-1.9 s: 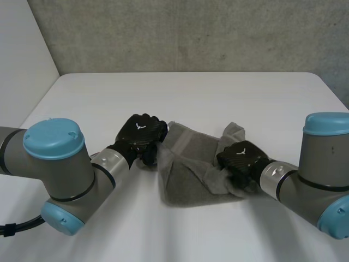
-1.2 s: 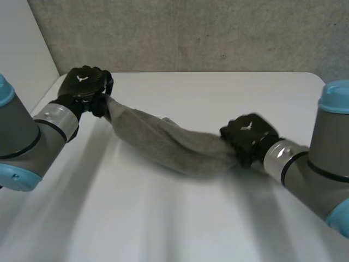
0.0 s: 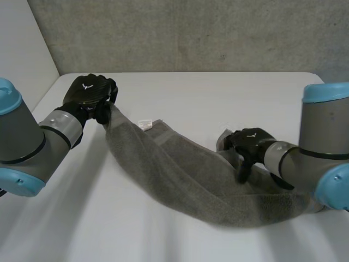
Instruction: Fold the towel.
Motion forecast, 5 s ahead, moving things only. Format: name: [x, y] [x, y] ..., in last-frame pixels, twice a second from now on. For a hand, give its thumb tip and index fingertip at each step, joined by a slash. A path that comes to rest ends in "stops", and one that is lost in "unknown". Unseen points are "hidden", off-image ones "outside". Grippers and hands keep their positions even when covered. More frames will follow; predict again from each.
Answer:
gray towel: [204, 177] [203, 179] [204, 181] [209, 184] [213, 187] [213, 187] [213, 187] [214, 187] [220, 143] [211, 127] [196, 134]
left robot hand: [106, 120]/[112, 104] [106, 122]/[112, 106] [106, 122]/[112, 106] [106, 122]/[112, 106] [106, 122]/[112, 106] [106, 122]/[112, 106] [110, 121]/[115, 106] [113, 121]/[118, 105] [111, 87]/[116, 70] [108, 110]/[116, 93] [104, 159]/[116, 141]
right robot hand: [240, 181]/[225, 147] [285, 213]/[263, 177] [290, 225]/[267, 190] [280, 212]/[257, 175] [269, 201]/[247, 164] [258, 191]/[243, 172] [248, 182]/[233, 159] [243, 170]/[229, 147] [251, 107]/[242, 87] [251, 116]/[240, 95] [247, 158]/[233, 140]

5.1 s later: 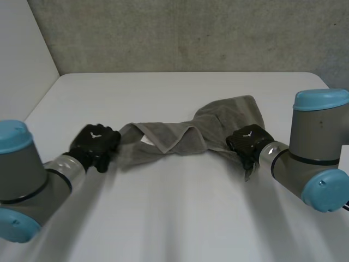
gray towel: [194, 135] [177, 147] [178, 147] [178, 148] [177, 148] [176, 133] [179, 110] [190, 120] [196, 90] [185, 126] [175, 145]
left robot hand: [104, 169]/[116, 151] [93, 176]/[118, 124] [145, 158]/[168, 115] [150, 170]/[168, 137] [145, 157]/[157, 134] [119, 116]/[128, 97] [92, 69]/[100, 51] [103, 78]/[110, 61] [101, 80]/[110, 62] [85, 153]/[100, 129] [94, 156]/[111, 127]
right robot hand: [246, 166]/[231, 148] [245, 174]/[228, 154] [243, 179]/[226, 159] [241, 182]/[224, 162] [242, 178]/[226, 158] [260, 135]/[243, 116] [285, 68]/[268, 49] [266, 73]/[254, 55] [255, 76]/[241, 54] [259, 120]/[242, 99] [257, 133]/[239, 113]

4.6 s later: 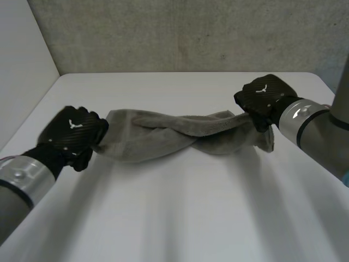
gray towel: [183, 134] [174, 148] [165, 163] [165, 162] [166, 158] [171, 138] [177, 128] [181, 142] [185, 154] [173, 97] [179, 113]
left robot hand: [81, 167]/[98, 143] [97, 154]/[115, 123] [113, 140]/[131, 103] [133, 138]/[146, 114] [145, 126]/[155, 112] [134, 78]/[141, 63] [124, 68]/[129, 52] [121, 101]/[127, 84] [103, 152]/[116, 134] [104, 68]/[112, 48] [107, 125]/[119, 107]
right robot hand: [260, 129]/[242, 108] [256, 135]/[238, 114] [252, 140]/[234, 121] [253, 138]/[236, 118] [255, 134]/[238, 113] [257, 128]/[239, 106] [258, 128]/[240, 107] [256, 131]/[238, 110] [263, 159]/[240, 142] [251, 58]/[240, 38] [253, 116]/[237, 97]

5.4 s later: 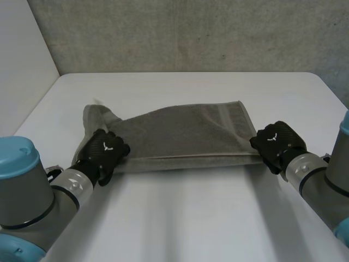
gray towel: [175, 137] [185, 144] [185, 143] [189, 137] [190, 121] [187, 90] [195, 138] [190, 146] [187, 146] [186, 146] [195, 146]
left robot hand: [105, 181]/[123, 158] [104, 179]/[120, 157] [93, 180]/[108, 161] [77, 137]/[91, 118] [64, 93]/[75, 75] [59, 74]/[69, 54] [50, 144]/[66, 118] [78, 137]/[89, 117] [94, 133]/[102, 108] [99, 136]/[107, 93] [102, 146]/[111, 94]
right robot hand: [273, 171]/[256, 150] [292, 165]/[278, 145] [291, 160]/[277, 139] [298, 123]/[281, 105] [301, 88]/[282, 70] [301, 76]/[283, 52] [322, 129]/[299, 104] [288, 132]/[272, 114] [272, 134]/[258, 113] [275, 141]/[255, 106] [293, 145]/[275, 113]

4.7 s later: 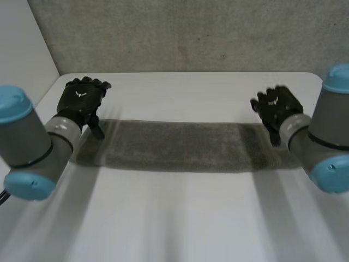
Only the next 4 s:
gray towel: [185, 146] [202, 146] [212, 146] [205, 146] [194, 150] [194, 150] [194, 150] [202, 154] [210, 159]
left robot hand: [101, 138]/[110, 86] [103, 152]/[113, 99] [103, 159]/[114, 104] [103, 157]/[114, 100] [111, 156]/[122, 101] [130, 153]/[137, 102] [148, 151]/[153, 103] [147, 165]/[154, 115] [141, 180]/[153, 127]
right robot hand: [275, 145]/[254, 104] [304, 146]/[289, 119] [283, 131]/[270, 111] [211, 122]/[194, 96] [200, 151]/[180, 119] [223, 167]/[204, 136] [247, 182]/[227, 152] [261, 182]/[243, 157] [270, 179]/[254, 158]

